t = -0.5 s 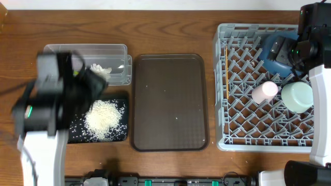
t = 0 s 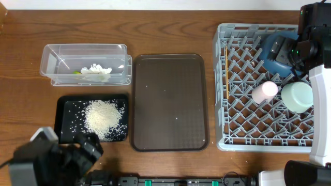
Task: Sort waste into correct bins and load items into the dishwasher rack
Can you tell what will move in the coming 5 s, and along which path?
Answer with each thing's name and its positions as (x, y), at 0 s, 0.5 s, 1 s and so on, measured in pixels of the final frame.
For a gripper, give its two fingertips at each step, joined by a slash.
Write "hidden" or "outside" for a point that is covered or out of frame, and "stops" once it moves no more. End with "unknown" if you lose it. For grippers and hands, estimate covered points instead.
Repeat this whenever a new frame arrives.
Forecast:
robot's left gripper: (75, 156)/(97, 134) (72, 161)/(98, 140) (91, 114)/(120, 116) (98, 102)/(125, 105) (81, 109)/(109, 105) stops
robot's right gripper: (276, 53)/(308, 65) (276, 53)/(308, 65) (276, 53)/(308, 65) (276, 53)/(307, 65) (276, 53)/(307, 65) (276, 53)/(307, 65) (276, 53)/(307, 65) (287, 52)/(321, 67) (319, 64)/outside (269, 89)/(299, 95) (250, 101)/(277, 99)

